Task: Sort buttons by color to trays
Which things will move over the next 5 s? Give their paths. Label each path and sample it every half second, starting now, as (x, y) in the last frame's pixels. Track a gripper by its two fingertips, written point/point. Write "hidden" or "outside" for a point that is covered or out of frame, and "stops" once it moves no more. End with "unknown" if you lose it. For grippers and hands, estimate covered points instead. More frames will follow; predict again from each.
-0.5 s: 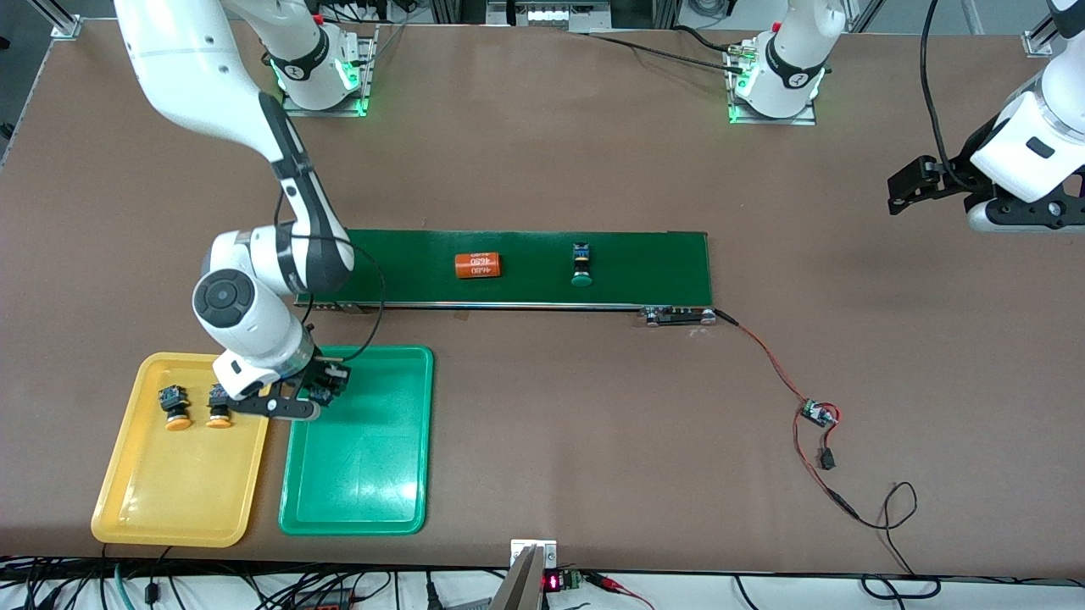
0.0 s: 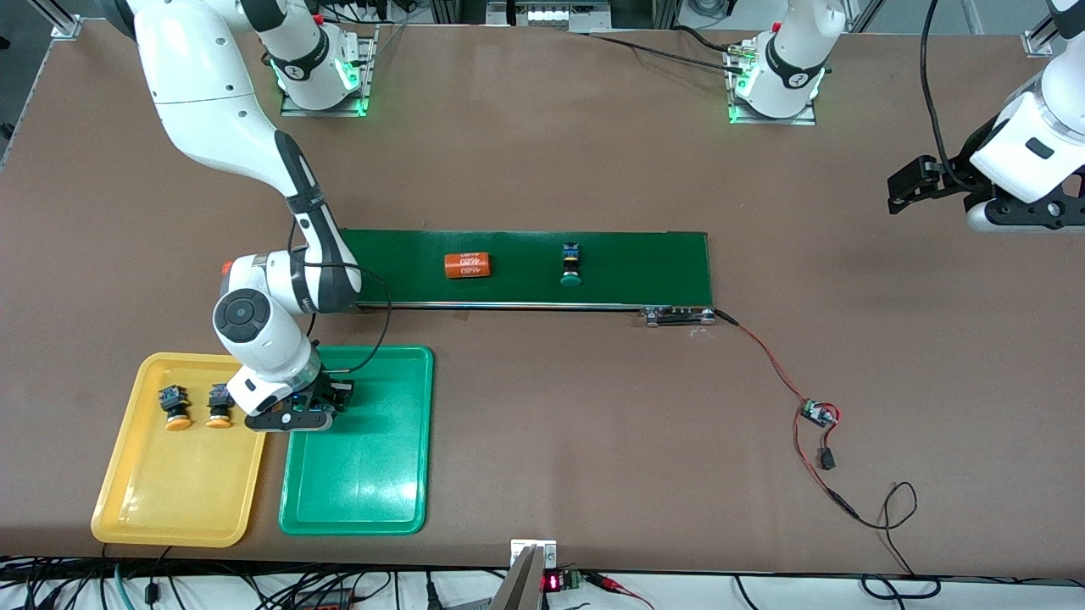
green push button with black body: (571, 264) (560, 264) (549, 264) hidden hidden hidden hidden hidden hidden hidden hidden
orange cylinder: (466, 264) (457, 264) (447, 264) (437, 264) (426, 264) (416, 264) (406, 264) (396, 264) hidden hidden hidden
robot's right gripper: (315, 408)/(336, 408) (317, 409)/(357, 407) (366, 366)/(416, 364) (452, 295)/(502, 299) (481, 271)/(529, 275) (487, 258)/(534, 262) (497, 262)/(521, 266) (495, 274)/(511, 276) (418, 342)/(436, 344) (400, 388)/(417, 388) (383, 408)/(399, 407)

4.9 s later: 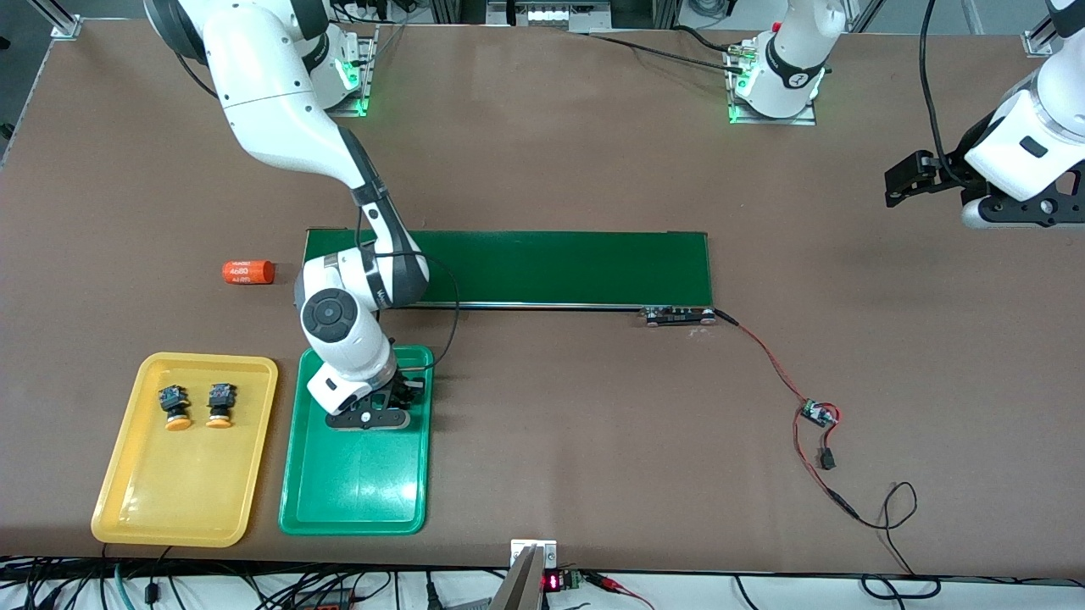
orange cylinder: hidden hidden (344, 264) (339, 264) (328, 264) (318, 265) (307, 268) (295, 271) (276, 296) (263, 308) (259, 307)
robot's right gripper: (386, 406)/(403, 405) (369, 414)/(403, 413) (292, 383)/(347, 386) (109, 339)/(171, 344) (54, 278)/(121, 278) (69, 250)/(135, 250) (64, 222)/(132, 221) (65, 216)/(132, 217) stops

